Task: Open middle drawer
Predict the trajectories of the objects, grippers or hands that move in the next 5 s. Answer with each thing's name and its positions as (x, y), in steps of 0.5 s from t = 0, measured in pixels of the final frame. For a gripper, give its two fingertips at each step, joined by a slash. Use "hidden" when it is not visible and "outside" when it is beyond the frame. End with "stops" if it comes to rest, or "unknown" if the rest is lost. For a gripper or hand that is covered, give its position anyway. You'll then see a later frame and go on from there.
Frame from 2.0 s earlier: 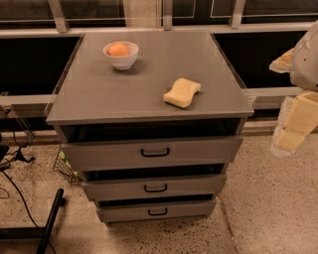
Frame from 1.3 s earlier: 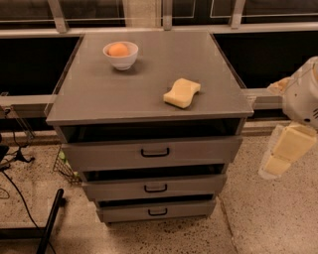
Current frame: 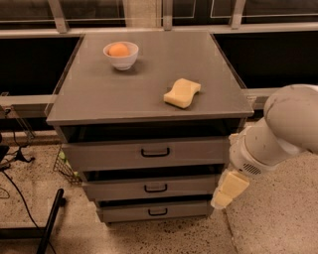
robot gripper: (229, 137)/(216, 206) (225, 145)/(210, 211) (212, 169)/(192, 227) (205, 173)/(185, 229) (202, 175)/(183, 230) (199, 174)/(182, 229) (195, 172)/(179, 225) (191, 170)/(176, 221) (189, 169)/(175, 217) (188, 168)/(174, 214) (186, 166)/(174, 211)

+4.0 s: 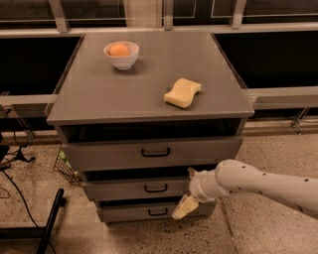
robot gripper: (189, 169)/(175, 217) (188, 168)/(174, 214) (186, 166)/(174, 211) (184, 166)/(173, 209) (182, 166)/(170, 207) (180, 166)/(170, 208) (180, 167)/(170, 208) (180, 167)/(170, 209) (180, 168)/(170, 210) (180, 169)/(171, 211) (180, 171)/(172, 213)

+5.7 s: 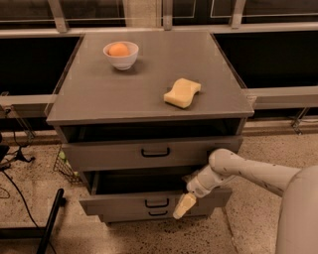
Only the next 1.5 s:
gray drawer with black handle: (155, 194) (155, 196) (155, 198) (155, 205)
robot gripper: (182, 178)/(176, 217) (184, 183)/(180, 222) (186, 189)/(184, 228) (193, 199)/(191, 235)

